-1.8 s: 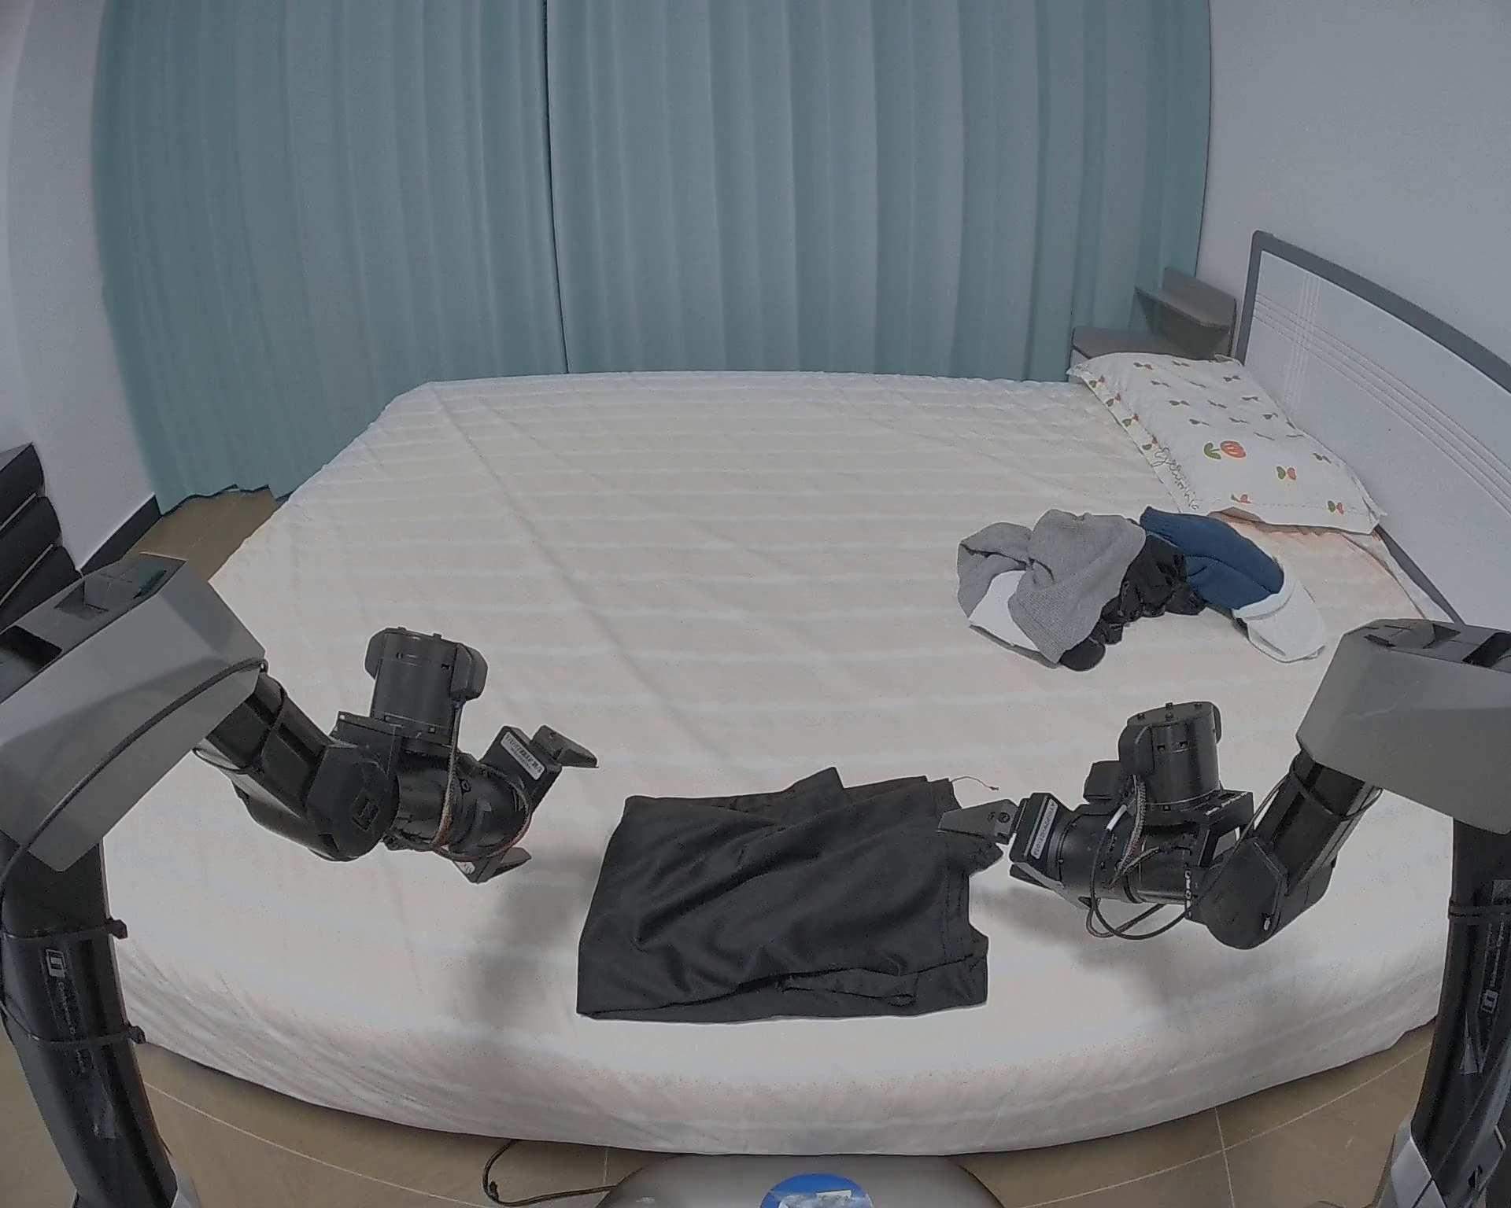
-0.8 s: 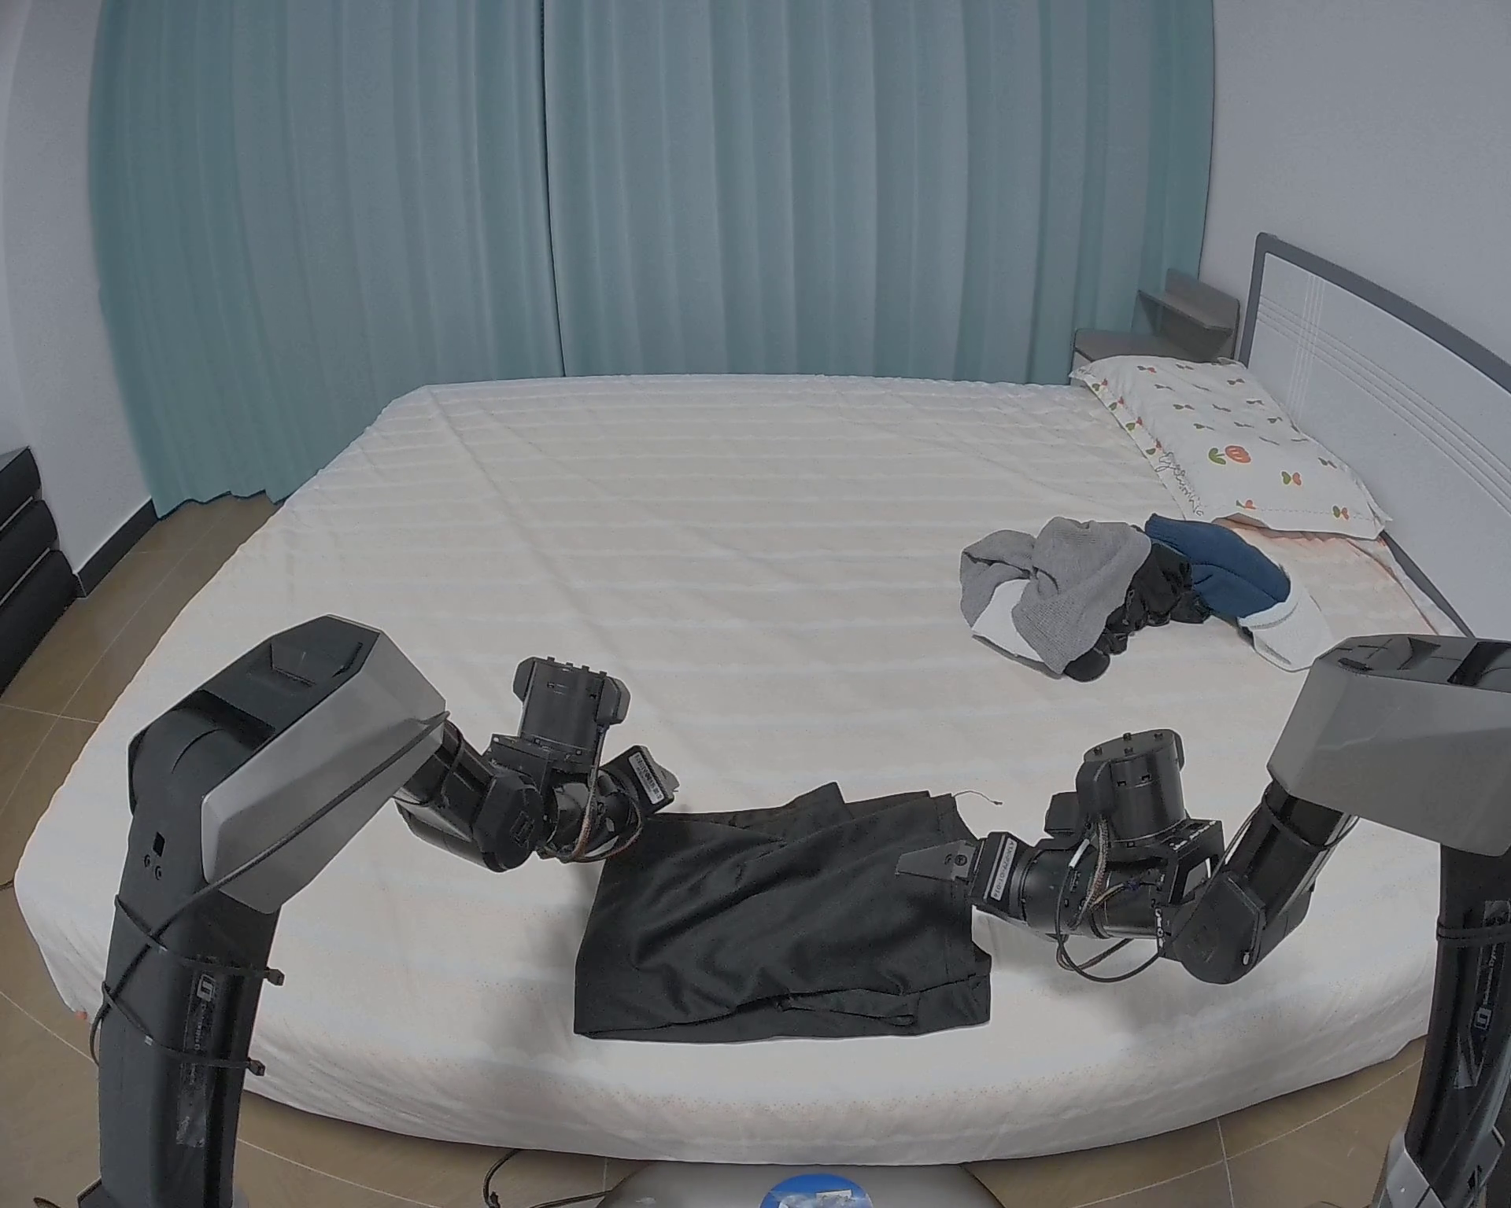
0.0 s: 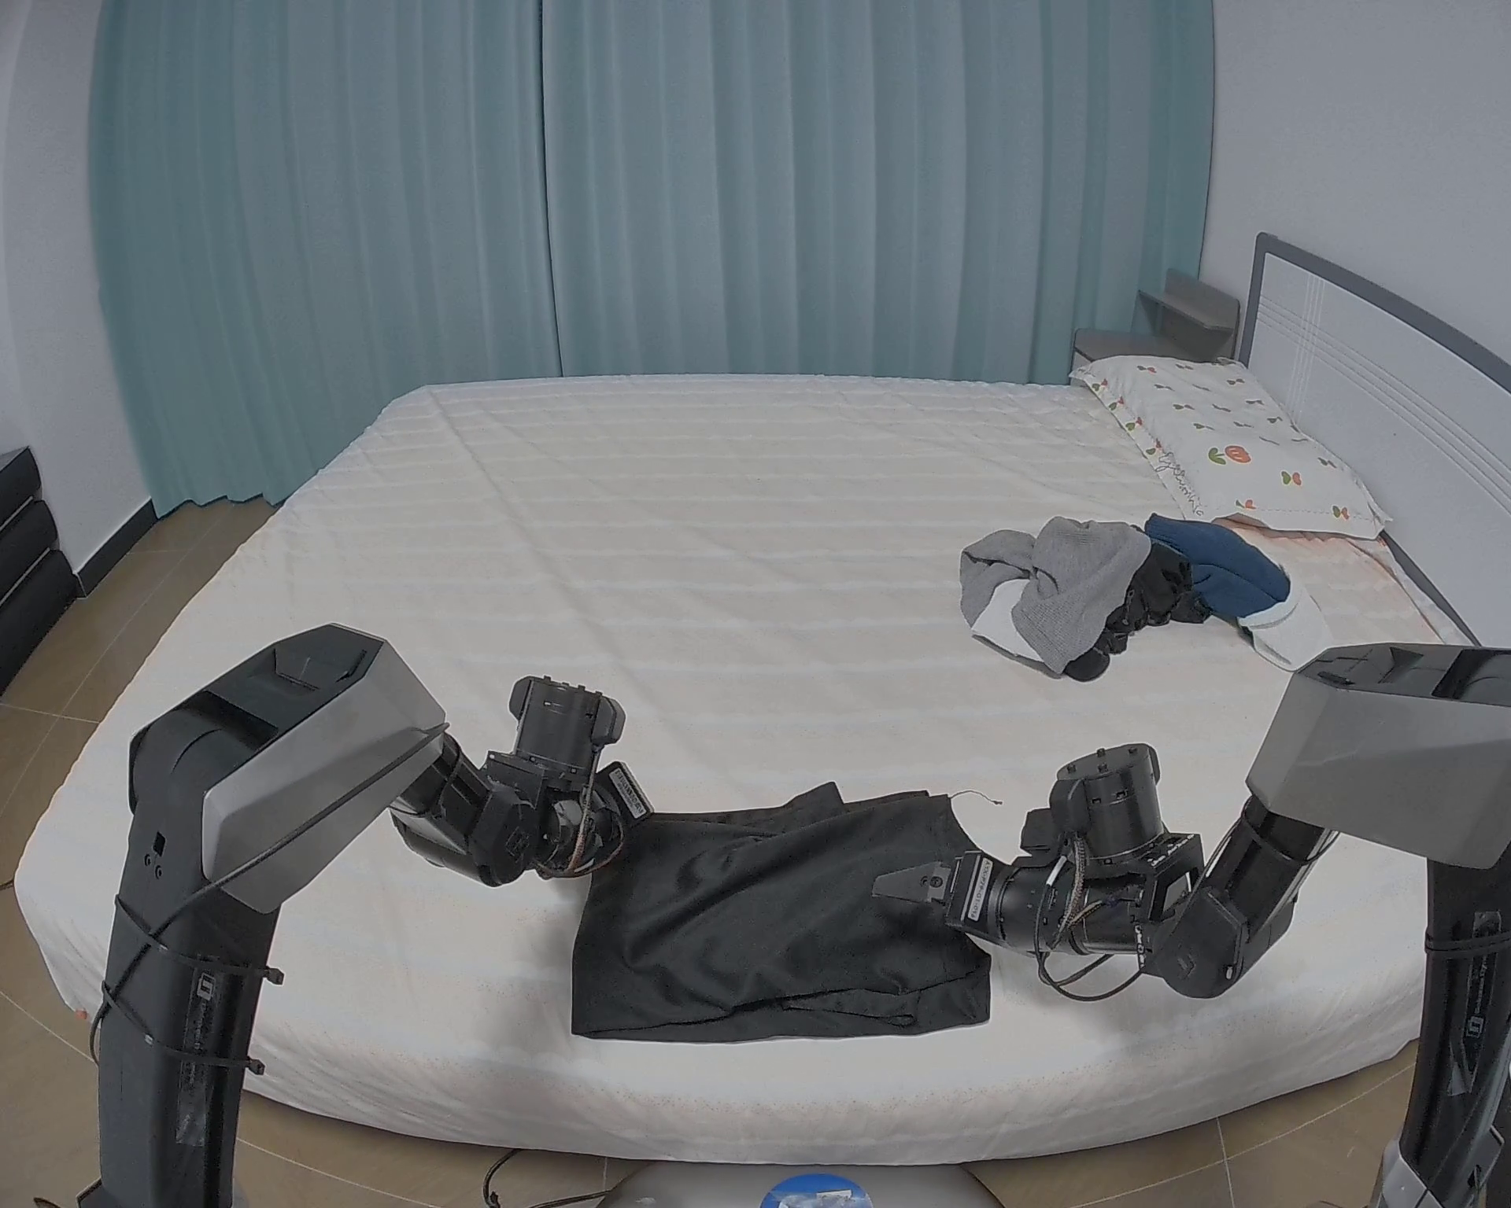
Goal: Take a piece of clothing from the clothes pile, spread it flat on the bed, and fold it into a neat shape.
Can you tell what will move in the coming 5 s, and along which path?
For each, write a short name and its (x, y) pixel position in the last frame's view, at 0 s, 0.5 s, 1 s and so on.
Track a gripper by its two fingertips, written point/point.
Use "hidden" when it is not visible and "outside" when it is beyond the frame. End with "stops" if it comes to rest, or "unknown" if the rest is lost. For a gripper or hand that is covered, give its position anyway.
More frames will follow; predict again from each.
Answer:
robot's left gripper: (608, 819)/(613, 816) (606, 821)/(611, 817) (601, 817)/(606, 813) (598, 817)/(603, 814) (598, 820)/(603, 817) (597, 822)/(602, 819) (597, 823)/(602, 819) (598, 822)/(603, 819) (599, 822)/(604, 819) (598, 822)/(603, 818) (561, 843)/(640, 789)
robot's right gripper: (882, 874)/(961, 909) (894, 896)/(976, 927) (933, 939)/(942, 941) (977, 938)/(982, 940) (991, 964)/(997, 966) (945, 884)/(1026, 907) (927, 783)/(1008, 814) (948, 798)/(956, 802) (968, 770)/(972, 772) (976, 763)/(980, 765) (945, 766)/(1021, 805)

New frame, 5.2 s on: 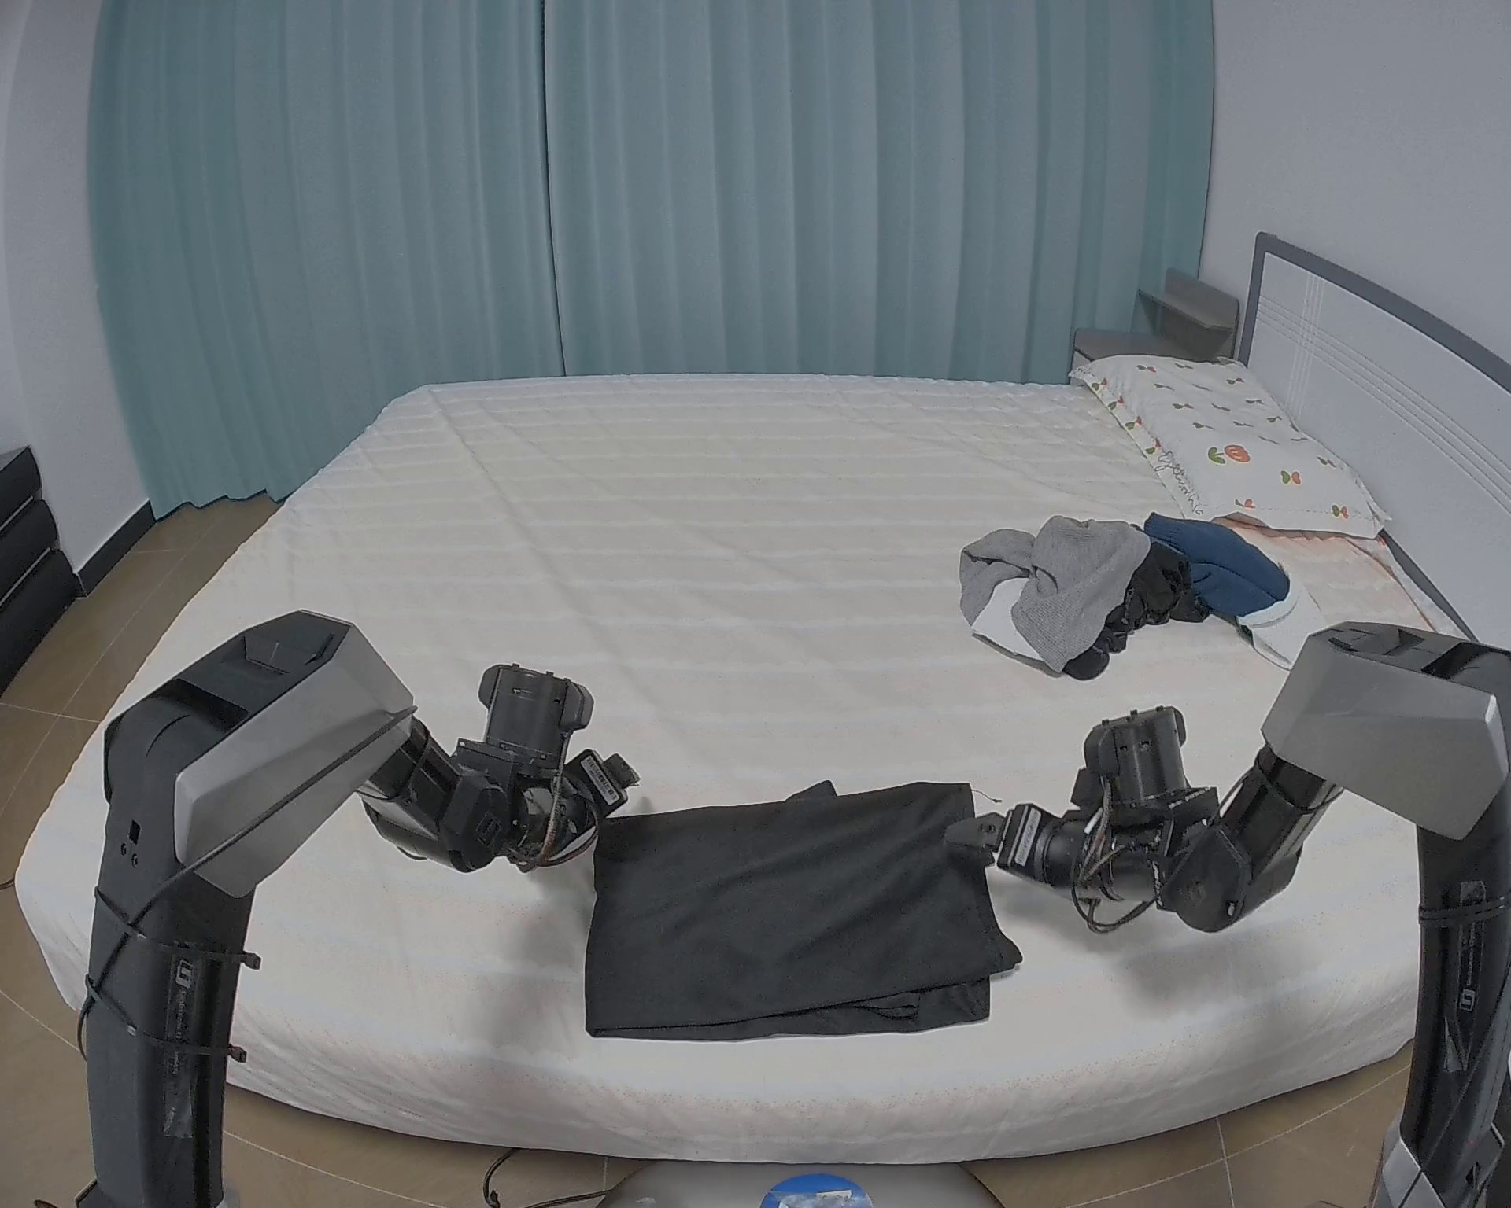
robot's left gripper: (547, 836)/(625, 778) (506, 808)/(572, 739) (507, 805)/(574, 736) (510, 809)/(578, 740) (513, 811)/(581, 743) (520, 816)/(589, 748) (522, 822)/(592, 755) (528, 827)/(599, 761) (531, 829)/(603, 764) (538, 830)/(610, 765) (547, 836)/(621, 772)
robot's right gripper: (953, 829)/(1031, 866) (936, 917)/(1002, 945) (989, 950)/(994, 952) (997, 967)/(1004, 969) (955, 851)/(1036, 894) (938, 772)/(1009, 818) (988, 777)/(991, 780) (964, 762)/(1005, 797) (945, 778)/(972, 800) (972, 770)/(975, 773) (982, 772)/(986, 775)

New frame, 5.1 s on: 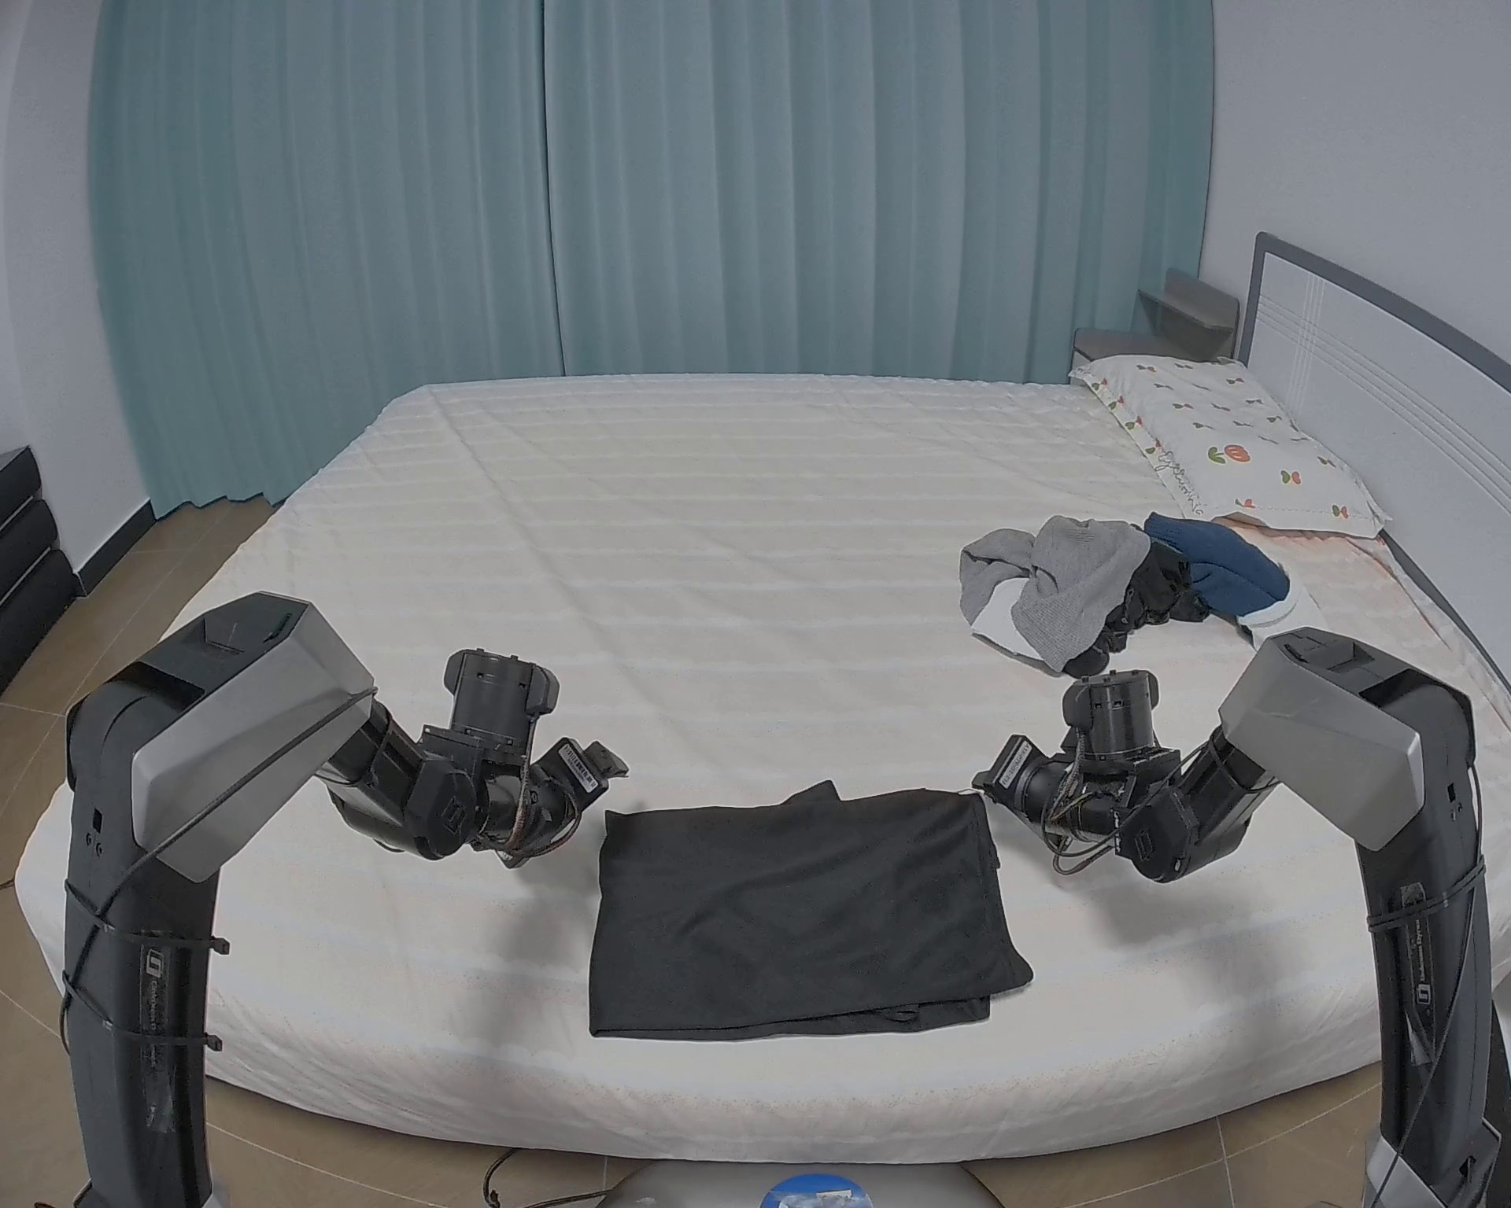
black trousers: (803, 918) (803, 918) (803, 918) (803, 918) (801, 918) (799, 918) (800, 920) (803, 923) (804, 928) (805, 938) (810, 951)
robot's left gripper: (547, 837)/(621, 773) (551, 862)/(631, 804) (569, 894)/(657, 850) (587, 915)/(681, 879) (631, 899)/(637, 897) (623, 899)/(629, 896) (619, 890)/(625, 887) (613, 890)/(619, 886) (607, 897)/(613, 894) (604, 909)/(611, 906) (560, 933)/(653, 882)
robot's right gripper: (979, 770)/(991, 781) (988, 791)/(1051, 850) (1039, 831)/(1083, 899) (1047, 852)/(1088, 921) (1046, 868)/(1088, 935) (1044, 872)/(1087, 939) (1043, 875)/(1085, 941) (1044, 869)/(1085, 935) stops

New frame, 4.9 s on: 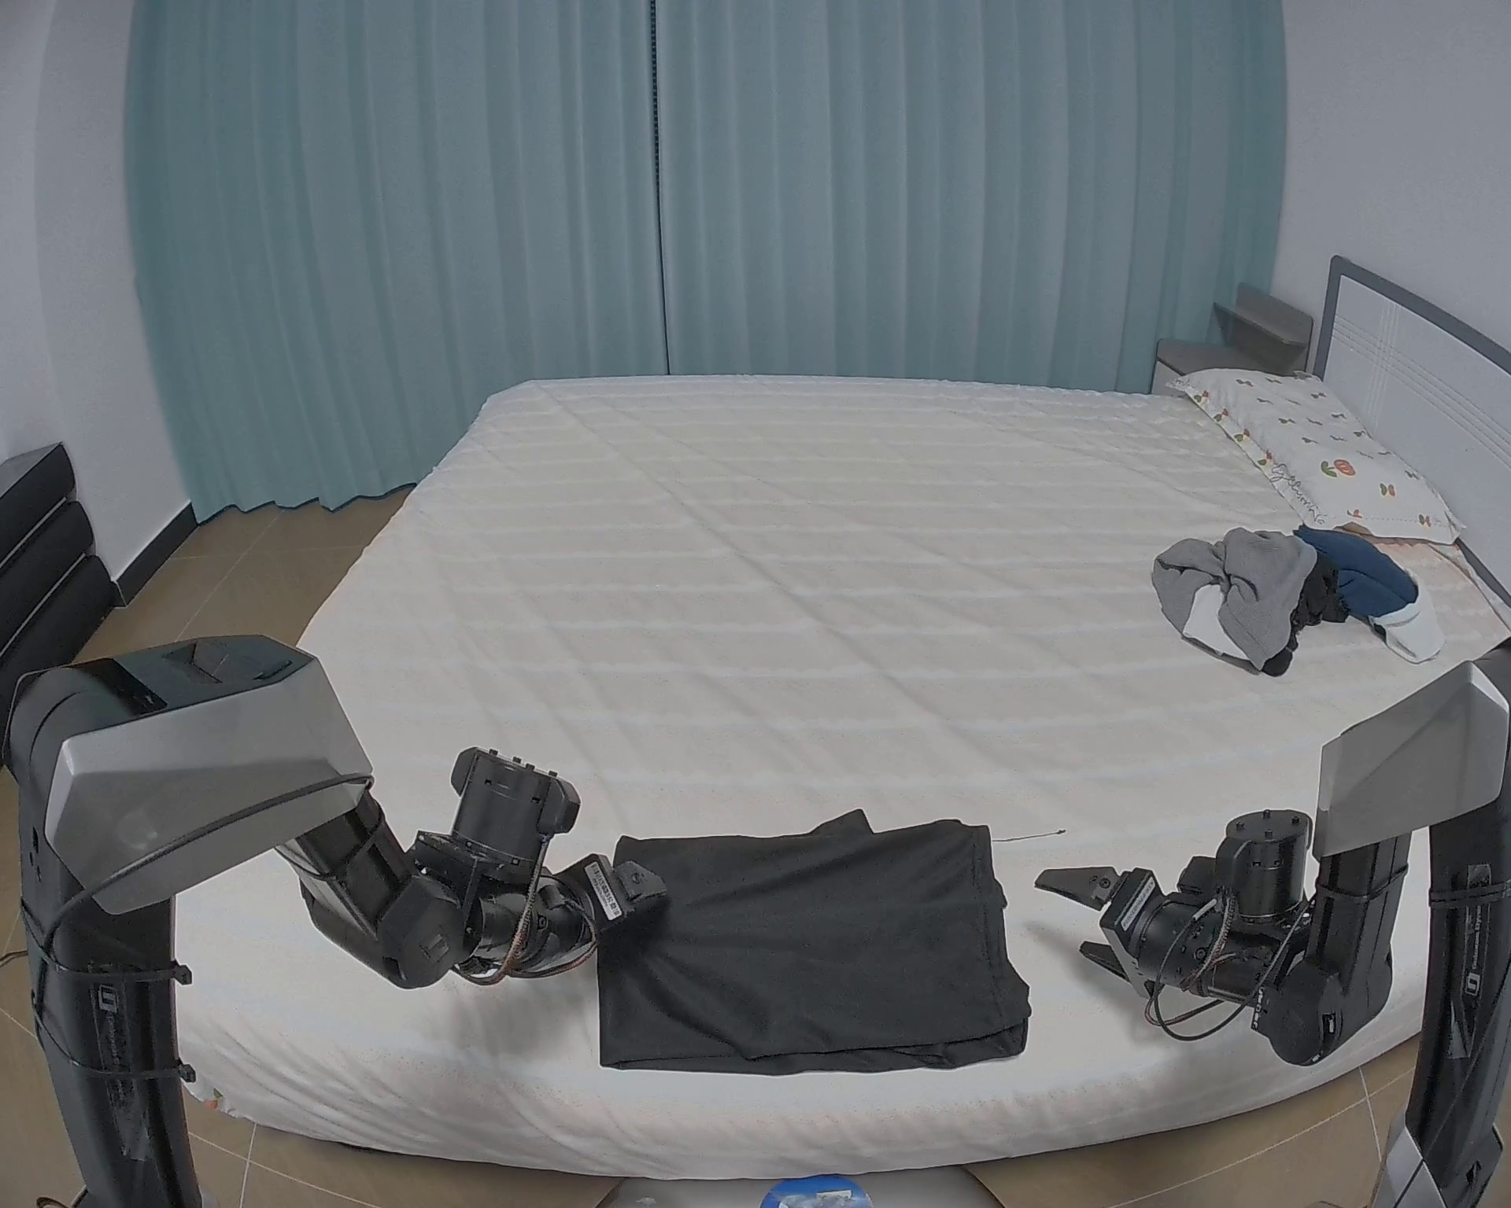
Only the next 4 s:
robot's left gripper: (563, 938)/(655, 889) (522, 870)/(617, 813) (369, 761)/(475, 698) (162, 784)/(263, 728) outside/(30, 860) outside/(40, 963) (29, 983)/(127, 1021) (61, 991)/(167, 1054) (72, 1004)/(180, 1065)
robot's right gripper: (1046, 868)/(1087, 935) (1116, 818)/(1158, 881) (1288, 745)/(1324, 797) (1361, 908)/(1410, 898) (1401, 1045)/(1465, 974) (1441, 997)/outside (1443, 990)/outside (1441, 992)/outside (1437, 997)/outside

